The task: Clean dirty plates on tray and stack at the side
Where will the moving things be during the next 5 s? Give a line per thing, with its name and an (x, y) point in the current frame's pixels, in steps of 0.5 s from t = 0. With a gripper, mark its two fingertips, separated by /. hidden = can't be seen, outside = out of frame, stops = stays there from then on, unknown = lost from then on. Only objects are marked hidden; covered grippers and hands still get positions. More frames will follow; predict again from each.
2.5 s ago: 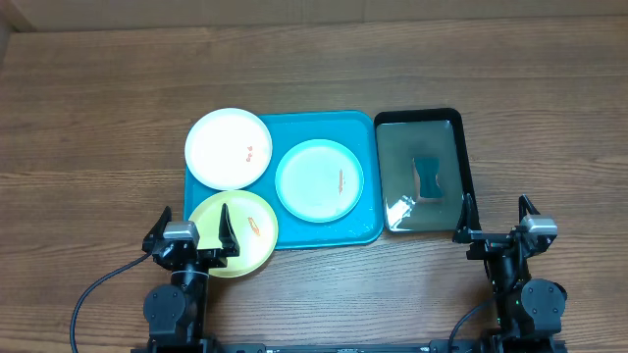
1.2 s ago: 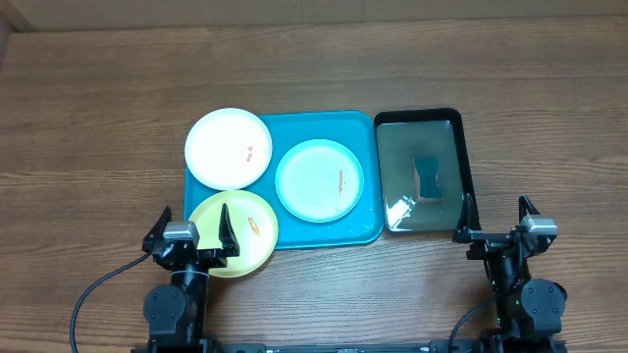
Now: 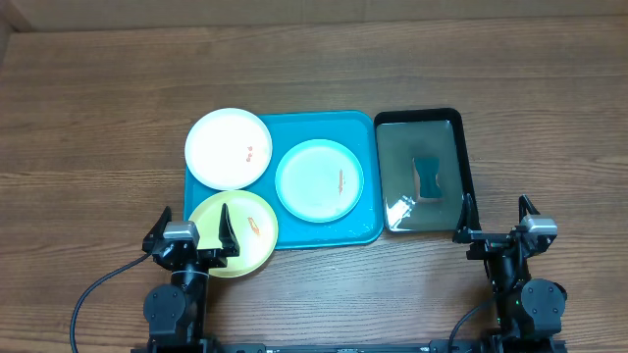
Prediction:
robot's left gripper: (170, 210)/(222, 206) (170, 210)/(222, 206) (170, 210)/(222, 206) (170, 210)/(222, 206) (170, 210)/(222, 206) (170, 210)/(222, 206) (170, 209)/(222, 206) (192, 207)/(236, 205) (203, 202)/(249, 207) (194, 169)/(246, 158) (226, 153)/(234, 151)
robot's right gripper: (467, 198)/(520, 199) (467, 198)/(520, 199) (467, 198)/(520, 199) (467, 198)/(520, 199) (467, 198)/(520, 199) (467, 198)/(520, 199) (467, 198)/(520, 199) (440, 209)/(489, 196) (445, 206)/(491, 190) (453, 156)/(505, 153) (457, 139)/(479, 140)

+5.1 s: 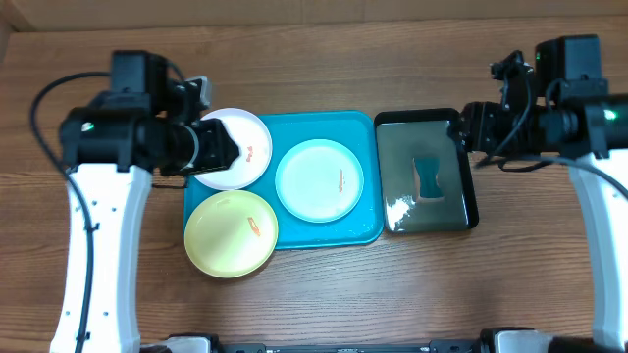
robot's left gripper: (225, 155)/(244, 151) (241, 164)/(271, 162) (245, 167)/(271, 165) (253, 177)/(278, 175) (255, 182)/(280, 179) (255, 181)/(279, 178) (263, 187)/(283, 184) (267, 188)/(279, 186) (270, 189)/(277, 188) stops
robot's right gripper: (450, 139)/(482, 141) (445, 163)/(469, 165) (424, 171)/(451, 170) (422, 181)/(448, 180) (422, 185)/(437, 184) (418, 185)/(441, 184) (418, 185)/(441, 184) (418, 185)/(441, 184) (418, 185)/(441, 184) (417, 185)/(442, 184) (418, 189)/(437, 188)

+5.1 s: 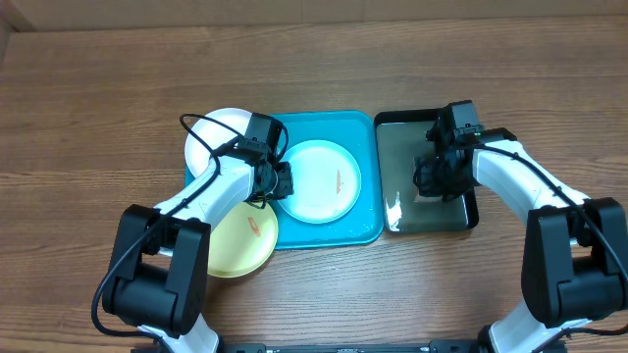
teal sponge: (427, 178) (428, 177) (429, 175) (431, 173) (430, 166) (429, 166) hidden hidden hidden (344, 176) (333, 179)
robot's right gripper: (420, 187)/(435, 187) (431, 185)/(431, 185) (432, 176)/(432, 176) (433, 179)/(433, 179) (431, 165)/(431, 165) (432, 170)/(432, 170) (394, 154)/(394, 154) (347, 158)/(347, 158) (353, 179)/(353, 179) (352, 178)/(352, 178) (341, 184)/(341, 184)

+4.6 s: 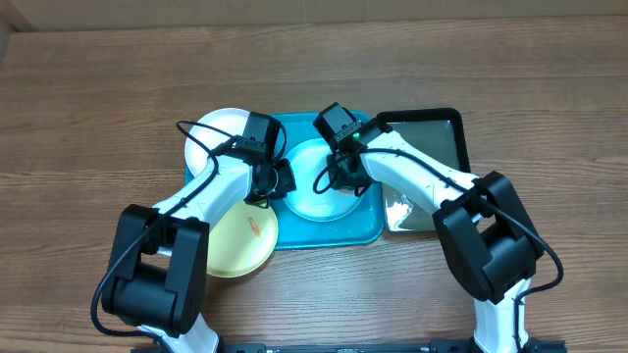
light blue plate: (322, 179) (321, 180) (320, 181) (321, 181) (322, 181) (323, 181) (324, 178) (325, 161) (336, 137) (371, 131) (399, 114)
teal sponge: (345, 177) (331, 179) (324, 179) (402, 167) (433, 183) stops
robot's left gripper: (279, 191)/(279, 191) (278, 192)/(278, 192) (277, 192)/(277, 192) (277, 192)/(278, 191) (275, 191)/(281, 190) (272, 193)/(283, 190) (282, 191)/(282, 191) (280, 160)/(280, 160) (283, 134)/(283, 134) (328, 128)/(328, 128) (351, 115)/(351, 115)
robot's right gripper: (353, 179)/(354, 179) (337, 187)/(337, 187) (323, 183)/(323, 183) (417, 169)/(417, 169) (432, 192)/(439, 192) (448, 146)/(485, 148) (493, 141)/(541, 156) stops

